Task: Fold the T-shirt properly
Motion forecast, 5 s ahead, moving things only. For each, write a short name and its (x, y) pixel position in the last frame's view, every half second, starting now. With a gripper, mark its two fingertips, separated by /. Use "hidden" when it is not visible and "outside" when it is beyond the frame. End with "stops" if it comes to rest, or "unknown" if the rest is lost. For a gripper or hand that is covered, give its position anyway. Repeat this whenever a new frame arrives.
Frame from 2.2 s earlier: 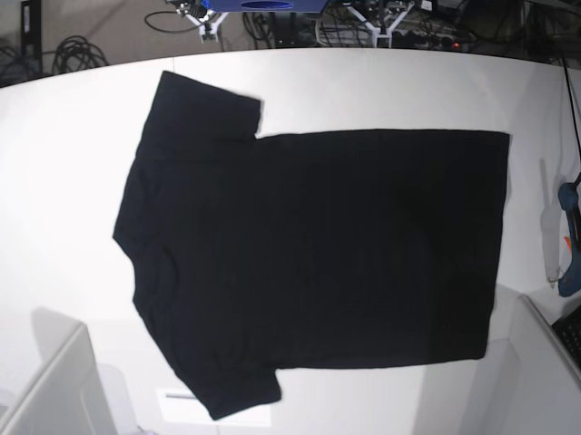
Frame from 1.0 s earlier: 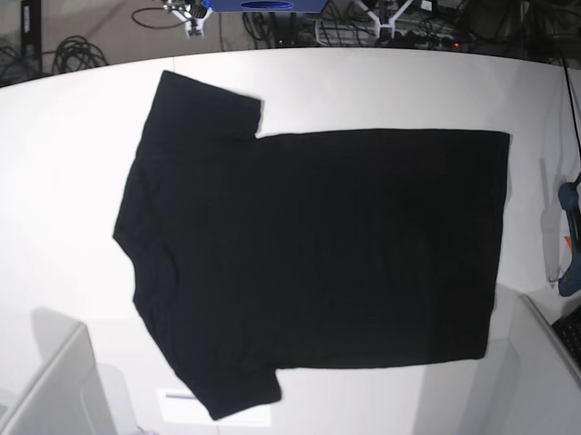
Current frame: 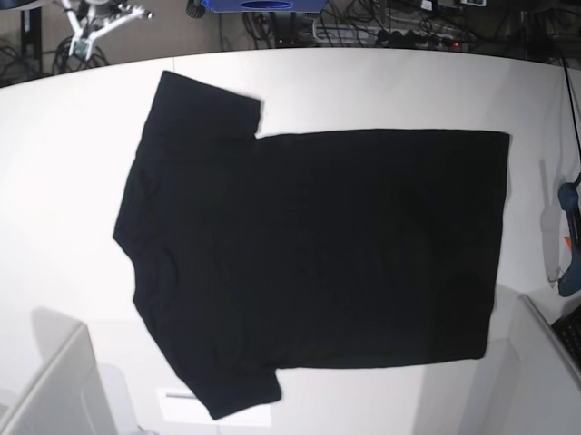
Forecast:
robot's left gripper: (457, 6)/(457, 6) (462, 66)/(462, 66) (482, 79)/(482, 79) (495, 85)/(481, 87) (498, 92)/(486, 97) (522, 94)/(515, 106) (518, 124)/(508, 149) (495, 148)/(485, 165) (489, 138)/(489, 139) (491, 123)/(491, 124) (493, 165)/(493, 166)
robot's right gripper: (98, 39)/(98, 39) (124, 128)/(112, 122) (127, 152)/(106, 139) (131, 142)/(112, 128) (160, 144)/(139, 133) (153, 137)/(153, 137) (153, 137)/(153, 137) (154, 137)/(154, 137) (143, 125)/(143, 125) (134, 127)/(134, 127) (132, 185)/(132, 185)

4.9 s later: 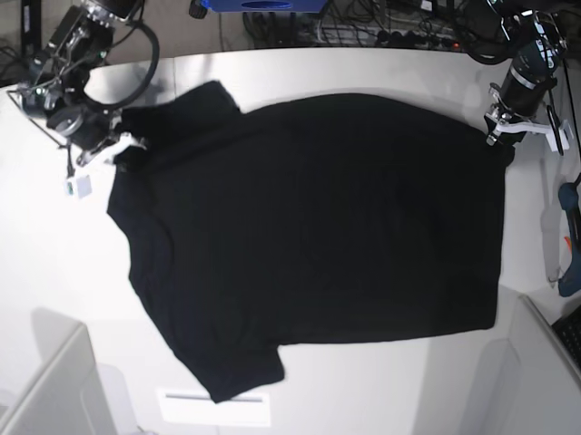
black T-shirt: (303, 230) (304, 251) (309, 258) (309, 262) (309, 265) (309, 266) (309, 266) (309, 266) (309, 266) (303, 251) (296, 233)
robot's left gripper: (492, 159)/(492, 159) (493, 176)/(493, 177) (479, 196)/(478, 197) (483, 205)/(483, 206) (496, 215)/(496, 216) (495, 212)/(493, 218) (520, 173)/(510, 206) (519, 152)/(510, 184) (496, 173)/(495, 177) (498, 176)/(497, 177) (487, 170)/(486, 171)
robot's right gripper: (133, 175)/(132, 175) (132, 204)/(132, 204) (139, 238)/(138, 237) (150, 256)/(150, 256) (147, 256)/(147, 256) (151, 260)/(144, 254) (116, 247)/(103, 236) (111, 190)/(98, 171) (116, 204)/(107, 184) (117, 201)/(117, 199) (90, 184)/(89, 183)

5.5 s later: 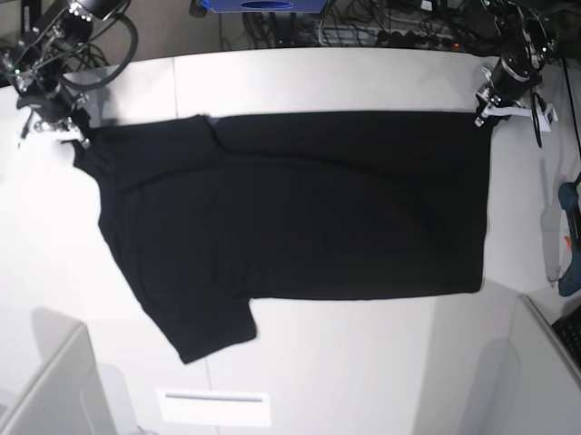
black T-shirt: (289, 216) (287, 194) (287, 187) stops
robot's left gripper: (485, 124)/(484, 125) (480, 96)/(479, 97) (480, 82)/(475, 87) (522, 97)/(498, 125) (501, 136)/(501, 136) (505, 137)/(505, 137) (505, 137)/(505, 137) (545, 193)/(524, 211) (534, 243)/(512, 261) (503, 248)/(478, 259) (499, 261)/(474, 272)
robot's right gripper: (79, 149)/(78, 148) (79, 118)/(78, 117) (77, 122)/(73, 116) (70, 173)/(53, 159) (129, 298)/(108, 284) (144, 300)/(117, 290) (153, 299)/(137, 294) (145, 295)/(145, 295) stops

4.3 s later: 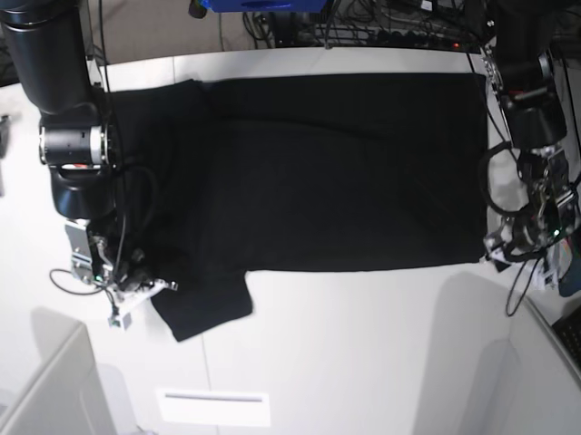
black T-shirt: (287, 185) (287, 185) (287, 185) (287, 185) (287, 185) (287, 184) (283, 181) (277, 170) (277, 150) (277, 137) (278, 135)
robot's left gripper: (513, 248)/(488, 261) (505, 253)/(481, 265) (498, 259)/(474, 270) (492, 259)/(468, 271) (470, 264)/(467, 265) (476, 257)/(475, 257) (486, 240)/(484, 241) (484, 197)/(483, 197) (486, 164)/(484, 164) (485, 156)/(483, 156) (483, 143)/(481, 143)
robot's right gripper: (149, 294)/(148, 294) (148, 294)/(147, 294) (148, 294)/(147, 294) (148, 294)/(147, 294) (148, 294)/(147, 294) (149, 294)/(148, 294) (136, 294)/(136, 294) (120, 265)/(120, 265) (92, 216)/(91, 216) (92, 176)/(91, 176) (93, 161)/(92, 161)

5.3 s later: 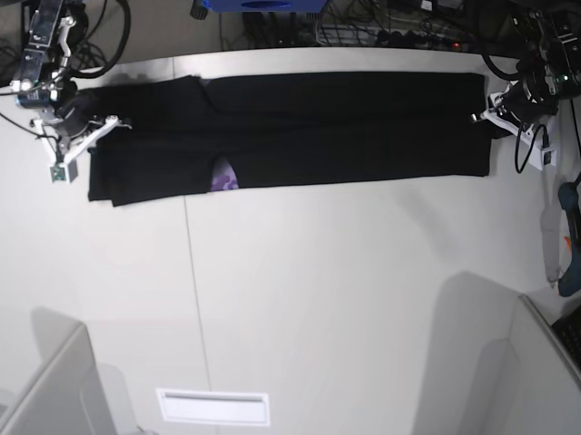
black T-shirt: (279, 133) (281, 127) (281, 127) (281, 127) (280, 129) (280, 130) (280, 141) (281, 158) stops
robot's left gripper: (489, 135)/(488, 135) (500, 139)/(464, 146) (479, 137)/(479, 137) (464, 134)/(464, 134) (463, 126)/(463, 126) (454, 146)/(454, 146) (448, 125)/(448, 125) (450, 156)/(450, 157) (507, 149)/(505, 151) (488, 144)/(465, 166) (473, 154)/(444, 165)
robot's right gripper: (98, 155)/(97, 155) (108, 173)/(86, 169) (92, 193)/(92, 193) (82, 194)/(82, 194) (99, 188)/(99, 188) (91, 200)/(90, 200) (116, 153)/(116, 152) (113, 182)/(113, 182) stops

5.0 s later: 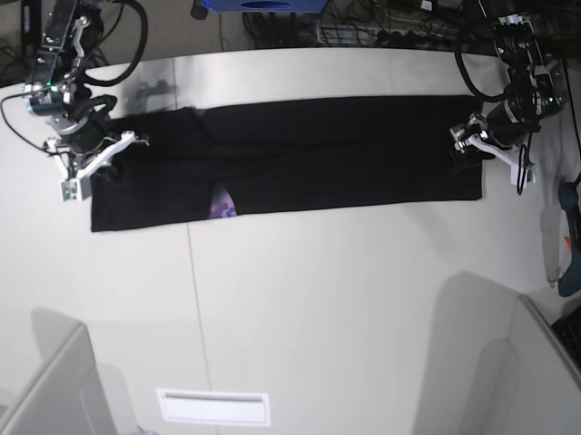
black T-shirt: (281, 160) (289, 158) (283, 158) (252, 160) (251, 161) (250, 161) (249, 161) (247, 162) (246, 162) (241, 162) (231, 163)
robot's left gripper: (473, 154)/(444, 165) (466, 147)/(464, 148) (407, 141)/(404, 141) (322, 153)/(319, 153) (312, 164)/(309, 164) (302, 169)/(299, 169) (294, 171)/(291, 171) (293, 167)/(291, 167) (288, 175)/(285, 175) (287, 173)/(285, 173) (250, 169)/(237, 167)
robot's right gripper: (115, 185)/(115, 185) (114, 186)/(114, 186) (113, 187)/(113, 187) (113, 187)/(113, 187) (113, 189)/(113, 189) (112, 193)/(112, 193) stops

